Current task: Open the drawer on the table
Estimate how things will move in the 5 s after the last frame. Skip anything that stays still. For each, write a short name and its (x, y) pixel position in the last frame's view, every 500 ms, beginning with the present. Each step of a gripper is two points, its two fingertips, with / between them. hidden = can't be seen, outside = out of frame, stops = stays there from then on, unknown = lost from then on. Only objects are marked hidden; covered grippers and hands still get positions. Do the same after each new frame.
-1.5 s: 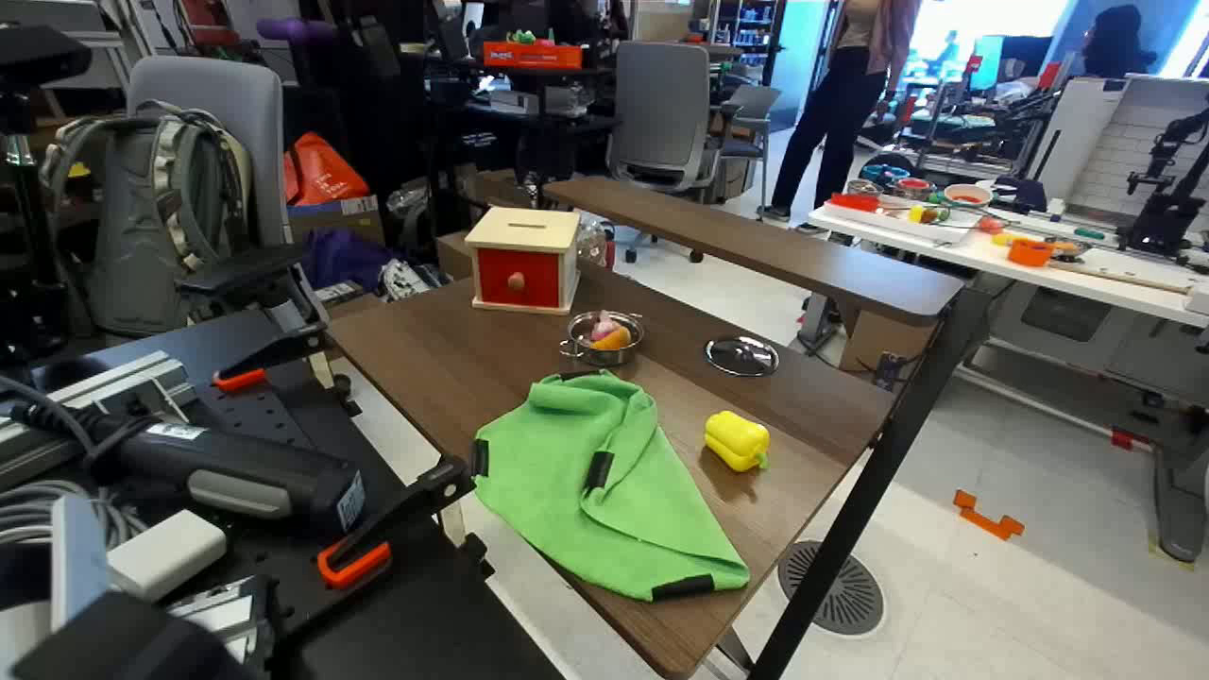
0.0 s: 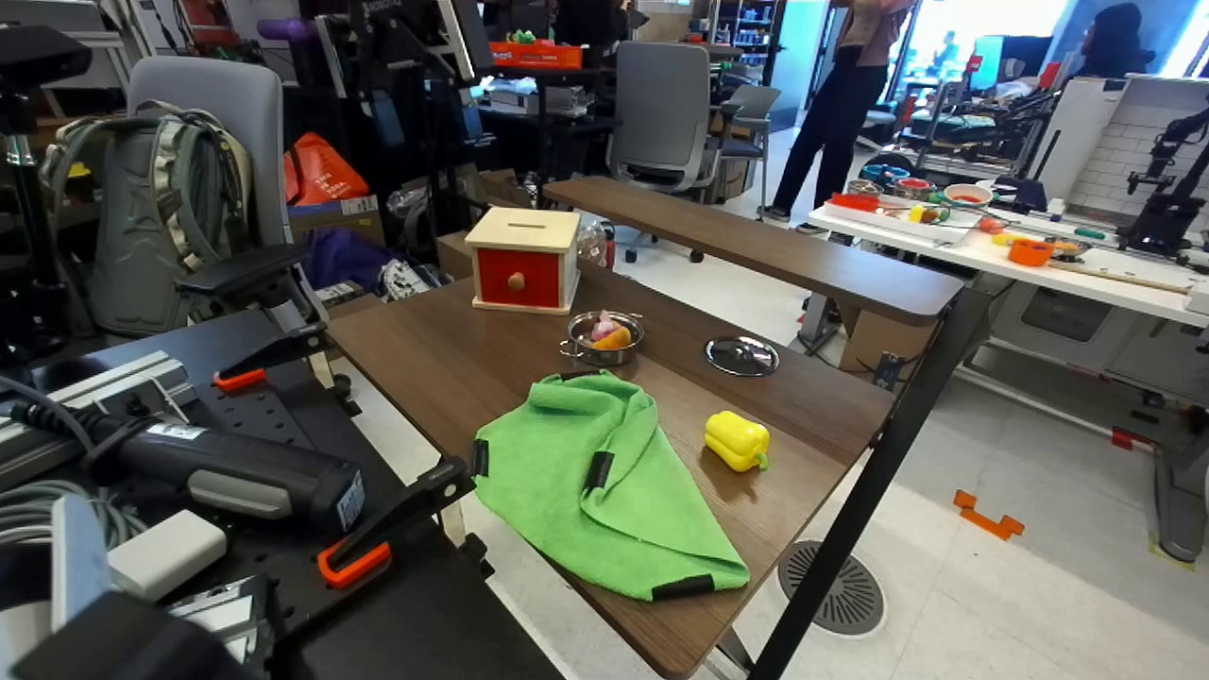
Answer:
gripper: (473, 136)/(400, 143) (494, 184)/(421, 185) (514, 230)/(444, 229) (534, 266)/(468, 262) (543, 287)/(482, 282) (540, 297)/(482, 292) (543, 289)/(486, 285) (542, 290)/(487, 287) (532, 300)/(506, 298) (525, 303)/(519, 302) (524, 306)/(518, 306)

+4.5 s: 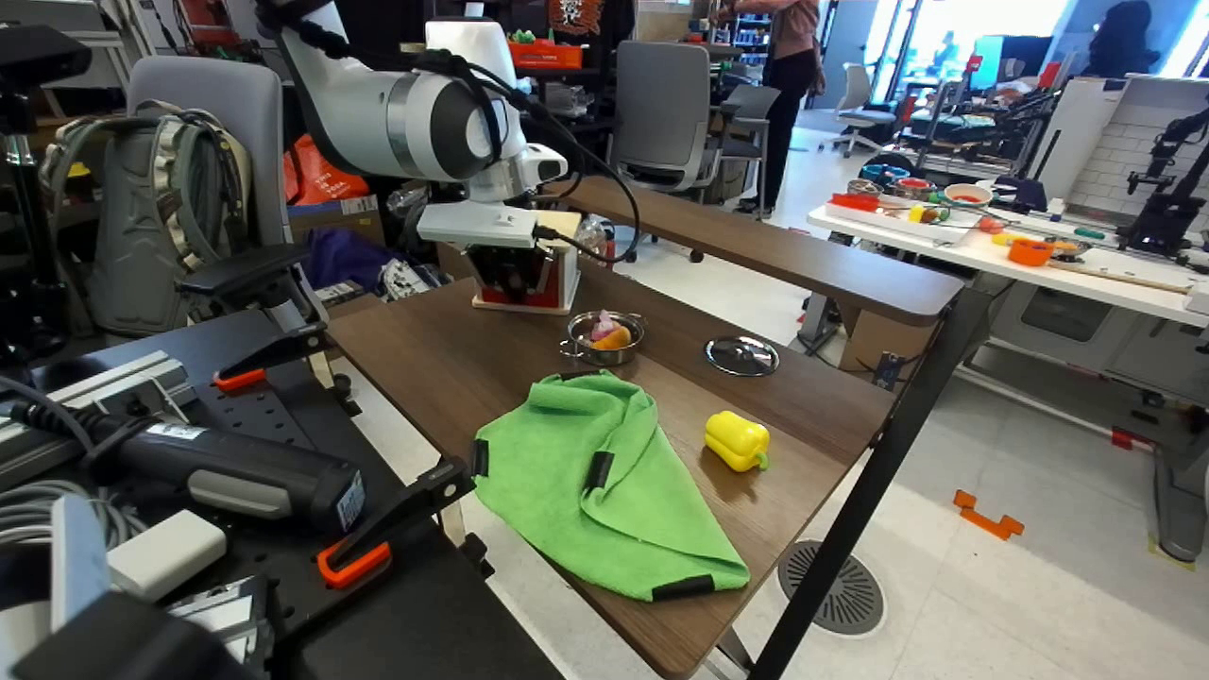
red drawer with wooden knob: (523, 270) (523, 272) (521, 278) (520, 284) (518, 290) (516, 294) stops
gripper: (525, 303)/(519, 302) (525, 306)/(518, 306) (523, 314)/(516, 313) (519, 322)/(513, 321) (517, 330)/(510, 329) (516, 332)/(509, 332) (515, 336)/(508, 335) (515, 338)/(508, 337) (542, 347)/(503, 341) (574, 360)/(509, 352) (569, 328)/(502, 325)

